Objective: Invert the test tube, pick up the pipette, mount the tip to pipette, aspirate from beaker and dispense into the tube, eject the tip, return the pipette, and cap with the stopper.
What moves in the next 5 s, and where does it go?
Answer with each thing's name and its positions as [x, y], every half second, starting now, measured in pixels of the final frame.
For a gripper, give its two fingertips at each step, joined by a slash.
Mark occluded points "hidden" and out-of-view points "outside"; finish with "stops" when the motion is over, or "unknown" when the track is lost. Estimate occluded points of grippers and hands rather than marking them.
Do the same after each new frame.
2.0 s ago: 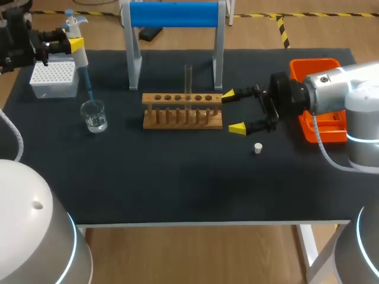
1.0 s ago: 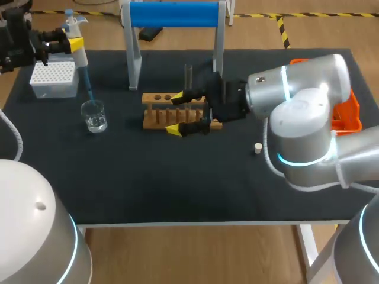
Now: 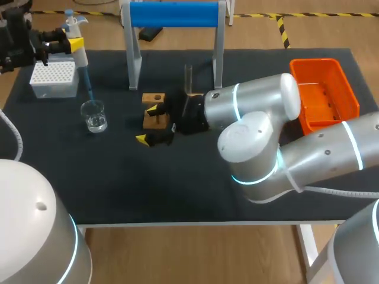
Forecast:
white and blue pipette: [79, 53] [79, 53] [79, 53] [80, 57] [82, 64] [84, 70] [84, 75] [84, 78] [85, 80] stops
robot's left gripper: [79, 34]/[83, 39] [79, 34]/[83, 39] [79, 34]/[83, 39] [80, 38]/[83, 43] [81, 47]/[84, 53] [85, 52]/[88, 58] [85, 57]/[88, 63] [85, 60]/[88, 66] [85, 62]/[88, 68] stops

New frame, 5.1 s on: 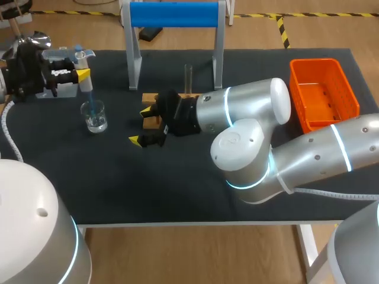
robot's right gripper: [129, 139]/[139, 117] [129, 139]/[139, 117] [129, 139]/[139, 117] [126, 135]/[137, 113] [131, 117]/[139, 93] [146, 82]/[150, 57] [150, 68]/[148, 51] [149, 58]/[149, 58] [136, 48]/[136, 48] [105, 33]/[105, 33] [83, 34]/[83, 34]

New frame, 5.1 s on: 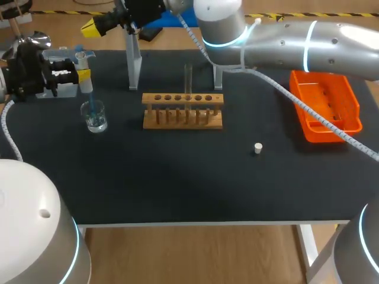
robot's right gripper: [81, 34]/[81, 34] [72, 37]/[72, 37] [71, 41]/[71, 41] [71, 43]/[71, 43] [72, 45]/[72, 45] [71, 47]/[71, 47] [70, 43]/[70, 43] [71, 41]/[71, 41] [73, 45]/[73, 45] [73, 47]/[73, 47] [74, 49]/[74, 49]

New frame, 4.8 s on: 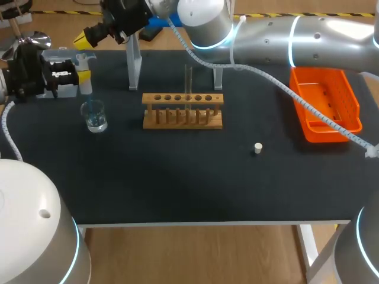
robot's right gripper: [74, 48]/[74, 48] [75, 51]/[75, 51] [76, 55]/[76, 55] [75, 52]/[75, 52] [88, 34]/[86, 27] [151, 42]/[145, 20] [205, 64]/[199, 41] [223, 77]/[218, 54] [210, 83]/[204, 62] [199, 87]/[191, 68] [190, 88]/[183, 69]

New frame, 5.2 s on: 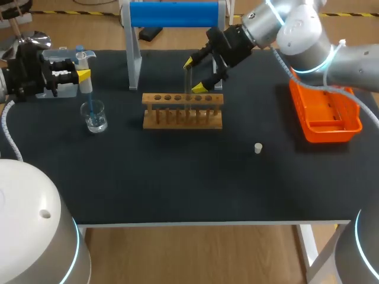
white and blue pipette: [85, 83] [85, 83] [85, 83] [85, 83] [85, 83] [85, 83] [85, 83] [85, 82] [85, 78] [82, 69] [88, 45]
robot's left gripper: [87, 65]/[90, 70] [87, 65]/[90, 70] [87, 65]/[90, 70] [87, 65]/[90, 70] [87, 65]/[90, 70] [87, 65]/[90, 70] [87, 65]/[90, 70] [87, 65]/[90, 70] [87, 60]/[90, 66] [84, 53]/[87, 59] [84, 29]/[88, 35]

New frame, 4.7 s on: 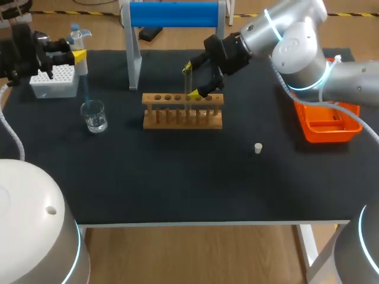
white and blue pipette: [81, 64] [92, 33] [146, 5] [162, 1] [162, 1] [179, 1] [189, 2] [189, 6] [187, 10] [186, 11] [185, 7]
robot's left gripper: [82, 45]/[86, 51] [95, 12]/[98, 18] outside outside outside outside outside outside outside outside outside

